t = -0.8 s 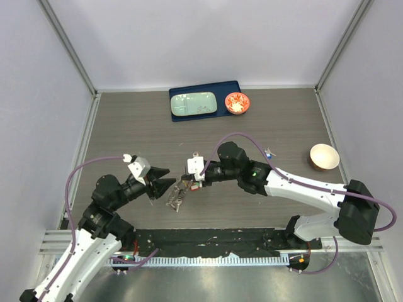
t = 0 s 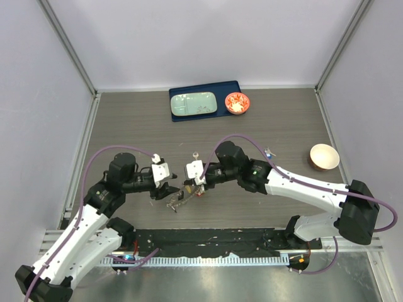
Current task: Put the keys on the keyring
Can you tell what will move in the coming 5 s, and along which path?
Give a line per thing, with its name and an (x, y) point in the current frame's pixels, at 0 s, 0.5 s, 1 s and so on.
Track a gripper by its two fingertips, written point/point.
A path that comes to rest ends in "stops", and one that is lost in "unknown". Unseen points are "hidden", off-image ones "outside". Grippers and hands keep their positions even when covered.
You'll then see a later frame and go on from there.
large metal keyring with tagged keys: (183, 198) (185, 200) (185, 202) (185, 202) (185, 204) (184, 204) (184, 204) (186, 198) (184, 197) (183, 197) (191, 201)
robot's left gripper: (177, 178)/(179, 189) (182, 183)/(183, 192) (183, 186)/(184, 192) (182, 183)/(183, 196) (185, 185)/(185, 194) (185, 189)/(185, 193) (185, 190)/(185, 190) (183, 186)/(183, 186) (179, 182)/(179, 182) (171, 170)/(171, 170) (166, 167)/(171, 171)
robot's right gripper: (184, 183)/(184, 183) (185, 186)/(185, 186) (185, 188)/(185, 188) (186, 188)/(186, 188) (186, 189)/(186, 189) (186, 188)/(186, 188) (187, 188)/(187, 188) (190, 186)/(190, 186) (187, 185)/(187, 185) (186, 188)/(186, 186) (187, 181)/(190, 167)

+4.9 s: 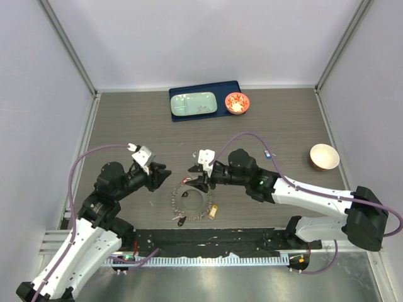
large metal keyring with tagged keys: (191, 201) (191, 201) (181, 195) (167, 187) (154, 180) stops
robot's left gripper: (166, 166)/(171, 171) (167, 178)/(184, 182) (168, 189)/(184, 193) (151, 183)/(159, 181) (124, 173)/(143, 161) (100, 161)/(122, 150) (99, 164)/(122, 157) (98, 165)/(121, 158) (96, 166)/(119, 158) stops
robot's right gripper: (186, 182)/(188, 170) (204, 163)/(221, 148) (226, 155)/(246, 145) (230, 157)/(251, 148) (244, 157)/(266, 152) (264, 147)/(291, 149) (281, 134)/(307, 141) (317, 141)/(341, 155) (316, 147)/(340, 161) (315, 147)/(339, 160) (313, 147)/(337, 159)

